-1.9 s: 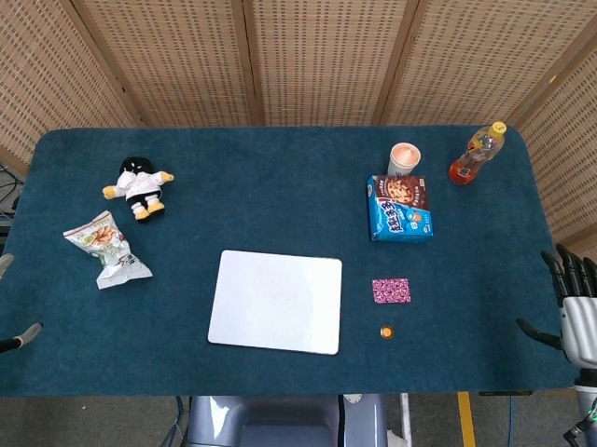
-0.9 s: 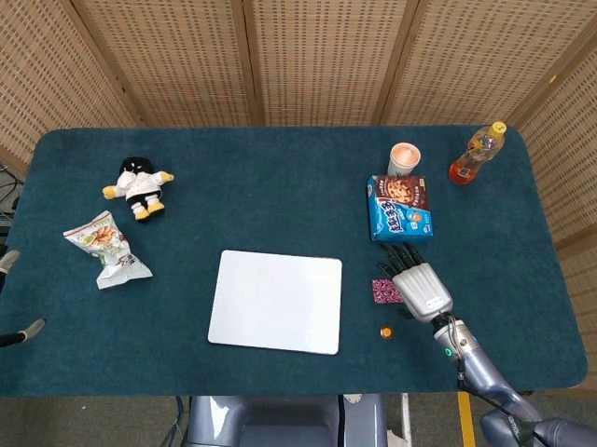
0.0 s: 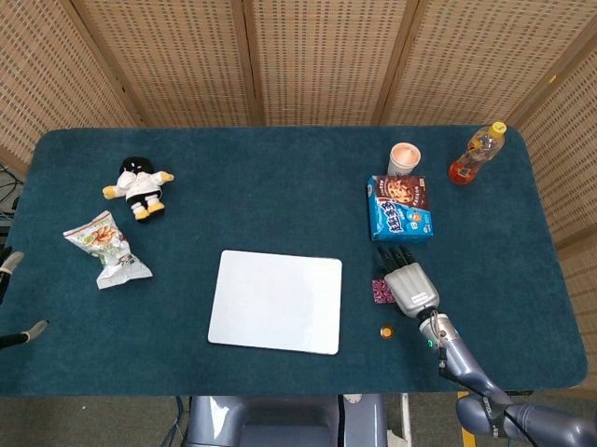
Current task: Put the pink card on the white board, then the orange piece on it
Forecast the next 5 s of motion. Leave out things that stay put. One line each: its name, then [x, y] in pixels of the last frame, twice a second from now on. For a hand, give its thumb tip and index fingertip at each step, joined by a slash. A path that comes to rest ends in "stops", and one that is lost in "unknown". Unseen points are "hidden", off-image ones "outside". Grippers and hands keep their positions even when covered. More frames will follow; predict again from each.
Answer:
pink patterned card: [391, 291] [391, 291] [391, 291] [389, 291] [379, 294] [350, 294] [313, 305] [297, 312] stops
right robot hand: [393, 303]/[381, 269] [393, 299]/[382, 271] [393, 298]/[382, 273] [392, 297]/[381, 273] [382, 296]/[371, 274] [352, 294]/[340, 273] [311, 303]/[300, 283] [297, 313]/[278, 278] [326, 319]/[303, 283] [372, 325]/[351, 305] [385, 338]/[368, 324]

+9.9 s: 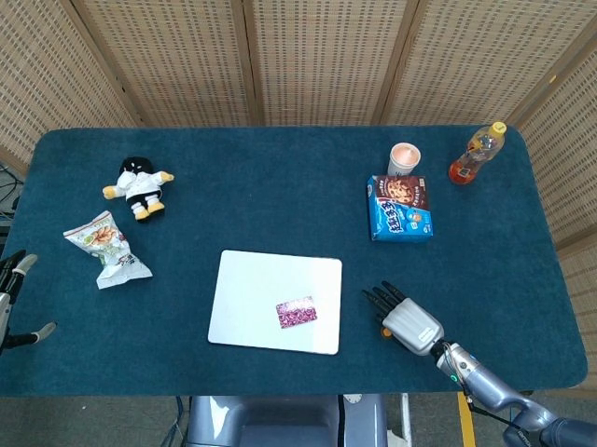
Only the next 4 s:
small round orange piece: [386, 332] [367, 323] [337, 314] hidden hidden hidden hidden [297, 315] [297, 315]
left robot hand: [54, 324]/[36, 256] [54, 324]/[35, 256] [52, 322]/[33, 253] [50, 320]/[31, 251] [49, 318]/[29, 251] [47, 318]/[26, 250] [47, 319]/[25, 251] [48, 321]/[28, 252] [53, 323]/[34, 254]
right robot hand: [392, 336]/[379, 320] [372, 326]/[357, 309] [336, 318]/[321, 299] [309, 317]/[295, 301] [300, 318]/[286, 301] [294, 319]/[277, 301] [300, 316]/[278, 292] [344, 292]/[324, 257] [449, 284]/[440, 220]

